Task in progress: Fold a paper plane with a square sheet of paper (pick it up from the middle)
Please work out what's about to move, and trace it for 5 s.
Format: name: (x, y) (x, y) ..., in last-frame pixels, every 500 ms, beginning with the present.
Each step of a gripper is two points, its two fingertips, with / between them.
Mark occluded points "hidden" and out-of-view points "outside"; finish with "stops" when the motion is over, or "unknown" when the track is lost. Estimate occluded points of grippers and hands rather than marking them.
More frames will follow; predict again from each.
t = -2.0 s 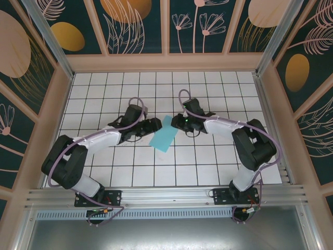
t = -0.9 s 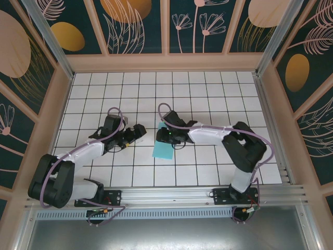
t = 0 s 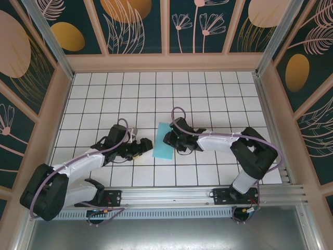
robot's left gripper: (142, 153)/(153, 147) (144, 155)/(156, 149) (145, 153)/(156, 147) (148, 154)/(159, 148) (151, 154)/(161, 149) (152, 154)/(163, 149) (156, 151)/(166, 146) (159, 149)/(166, 145) (160, 148)/(167, 144) (162, 147)/(169, 141) (163, 146)/(169, 141)
robot's right gripper: (167, 140)/(173, 144) (169, 142)/(174, 145) (168, 139)/(173, 141) (169, 139)/(174, 142) (169, 139)/(174, 142) (169, 140)/(174, 142) (169, 140)/(173, 142) (170, 143)/(171, 144) (167, 146)/(168, 146) (170, 143)/(172, 144) (174, 141)/(179, 143)

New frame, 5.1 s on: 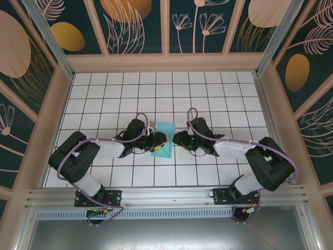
robot's left gripper: (164, 145)/(168, 141) (164, 143)/(166, 141) (165, 143)/(166, 142) (165, 143)/(166, 143) (165, 143)/(165, 143) (166, 139)/(167, 139) (168, 139)/(168, 139) (167, 142)/(168, 141) stops
robot's right gripper: (173, 140)/(178, 143) (169, 139)/(172, 141) (169, 137)/(172, 139) (169, 139)/(172, 140) (169, 141)/(169, 141) (174, 143)/(174, 143) stops

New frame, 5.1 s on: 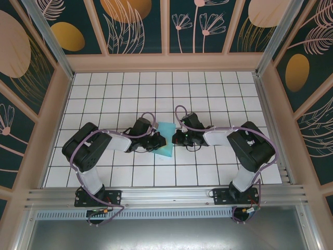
robot's right gripper: (173, 141)/(173, 141) (173, 140)/(176, 140) (171, 141)/(171, 141) (169, 151)/(169, 151) (169, 152)/(169, 152) (170, 154)/(170, 154) (166, 150)/(166, 150) (167, 153)/(167, 153) (167, 153)/(167, 153) (168, 155)/(168, 155) (169, 157)/(169, 157)

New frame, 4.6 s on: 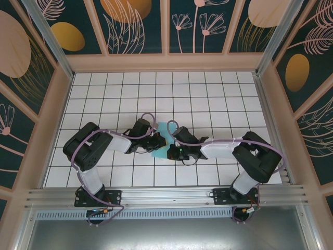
robot's left gripper: (166, 144)/(167, 144) (167, 144)/(167, 144) (167, 144)/(167, 144) (166, 142)/(167, 142) (167, 146)/(167, 146) (166, 147)/(166, 147) (164, 143)/(164, 143) (155, 134)/(156, 134) (152, 128)/(152, 128) (162, 139)/(162, 139) (164, 141)/(164, 141)
robot's right gripper: (169, 156)/(169, 156) (169, 157)/(169, 157) (169, 152)/(169, 152) (170, 153)/(170, 153) (170, 153)/(170, 153) (170, 153)/(170, 153) (170, 154)/(170, 154) (170, 153)/(170, 153) (172, 150)/(172, 150) (168, 146)/(168, 146) (169, 149)/(169, 149)

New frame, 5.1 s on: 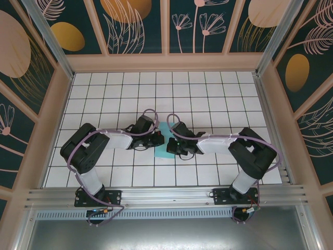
light blue folded paper: (166, 140) (166, 140) (166, 140) (166, 140) (166, 140) (167, 140) (168, 139) (166, 137) (158, 129) (147, 128) (137, 128)
robot's left gripper: (164, 141)/(164, 141) (164, 141)/(164, 141) (164, 140)/(164, 140) (161, 135)/(164, 135) (158, 139)/(162, 137) (160, 140)/(164, 137) (161, 141)/(166, 138) (166, 138)/(167, 137) (156, 120)/(157, 120) (125, 111)/(126, 111) (128, 125)/(128, 125)
robot's right gripper: (169, 149)/(169, 149) (176, 156)/(176, 156) (181, 132)/(186, 134) (174, 137)/(178, 139) (172, 138)/(173, 138) (175, 139)/(175, 139) (177, 137)/(177, 138) (176, 132)/(182, 135) (189, 125)/(202, 130) (193, 127)/(206, 133) (194, 128)/(207, 134)

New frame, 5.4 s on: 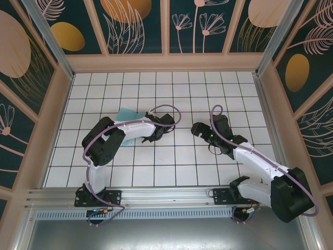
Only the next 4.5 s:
light blue folded paper: (128, 127) (143, 129) (146, 130) (147, 132) (151, 134) (159, 138) (168, 143) stops
robot's left gripper: (139, 130)/(140, 130) (147, 130)/(153, 131) (149, 115)/(164, 114) (118, 127)/(133, 119) (119, 130)/(133, 121) (129, 130)/(141, 124) (154, 134)/(158, 132) (162, 136)/(163, 135) stops
robot's right gripper: (195, 128)/(208, 135) (195, 128)/(209, 135) (191, 129)/(203, 135) (147, 124)/(152, 125) (141, 130)/(146, 131) (160, 141)/(168, 140) (178, 140)/(189, 145) (179, 140)/(188, 146) (176, 143)/(185, 149) (174, 150)/(181, 154)

